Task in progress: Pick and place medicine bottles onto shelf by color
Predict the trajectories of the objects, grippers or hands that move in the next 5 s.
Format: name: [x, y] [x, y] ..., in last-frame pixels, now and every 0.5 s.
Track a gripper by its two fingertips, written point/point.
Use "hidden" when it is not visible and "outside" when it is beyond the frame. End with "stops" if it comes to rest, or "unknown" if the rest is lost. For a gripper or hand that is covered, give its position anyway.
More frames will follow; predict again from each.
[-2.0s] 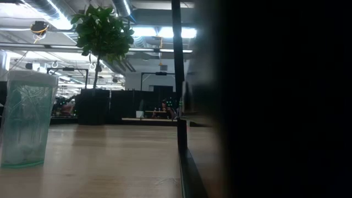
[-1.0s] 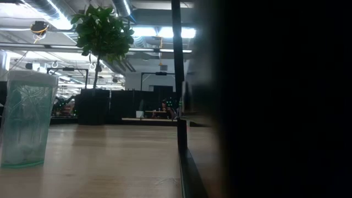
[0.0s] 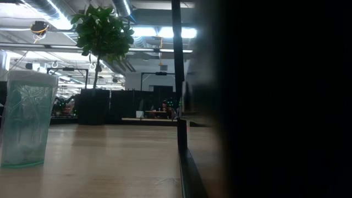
robot's left gripper: outside outside outside outside outside outside outside [32, 36]/outside [58, 76]/outside [67, 95]/[11, 99] [69, 124]/[22, 142]
robot's right gripper: outside outside outside outside outside outside/[276, 3] outside/[252, 5] outside/[254, 3] outside/[254, 3] outside outside

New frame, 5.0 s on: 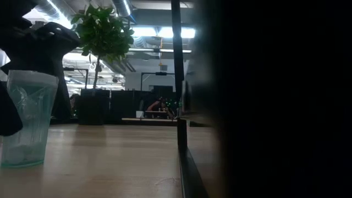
green translucent medicine bottle: [29, 118] [26, 84] [23, 51] [20, 18] [118, 13] [163, 45] [179, 86] [182, 96] [181, 106] [185, 119] [186, 123]
robot's left gripper: [69, 124]/[22, 142] [73, 124]/[30, 140] [53, 130]/[36, 135] [45, 24]/[27, 10] [127, 16]/[126, 11] [169, 44]/[170, 41] [185, 87]/[187, 86] [187, 97]/[189, 97] [186, 108]/[187, 108] [190, 123]/[192, 124] [189, 124]/[193, 126]

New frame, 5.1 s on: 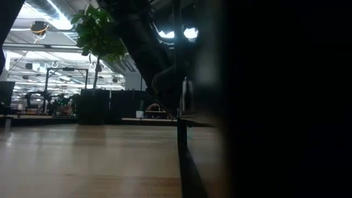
robot's left gripper: [189, 124]/[193, 126] [189, 117]/[196, 119] [186, 94]/[191, 93] [160, 46]/[163, 41] [119, 12]/outside outside outside outside outside outside outside
robot's right gripper: outside outside outside outside outside outside [217, 13]/[210, 25] [183, 64]/[179, 65] [184, 99]/[179, 97] [184, 108]/[179, 106] [184, 109]/[179, 107]

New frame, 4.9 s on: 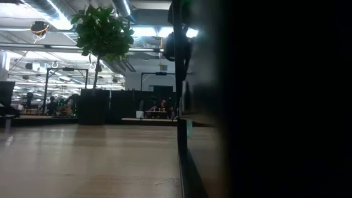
green translucent medicine bottle: [186, 124] [186, 123] [188, 112] hidden hidden hidden hidden hidden hidden hidden hidden
robot's right gripper: [184, 109]/[178, 107] [182, 109]/[180, 108] [187, 97]/[184, 97] [201, 64]/[198, 65] [227, 52]/[224, 53] [253, 29]/[251, 30] outside/[244, 8] [248, 6]/[241, 20] [244, 44]/[236, 54] [249, 53]/[240, 63] [257, 51]/[245, 62]

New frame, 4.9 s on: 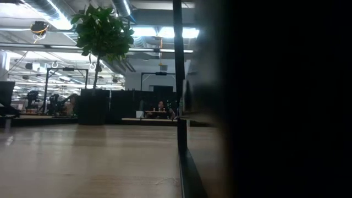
robot's right gripper: [256, 51]/[245, 62] [257, 51]/[245, 61] [246, 46]/[235, 57] [249, 43]/[231, 59] [248, 43]/[231, 60] [243, 40]/[228, 57] [265, 28]/[242, 53] [234, 22]/[219, 41] outside outside outside

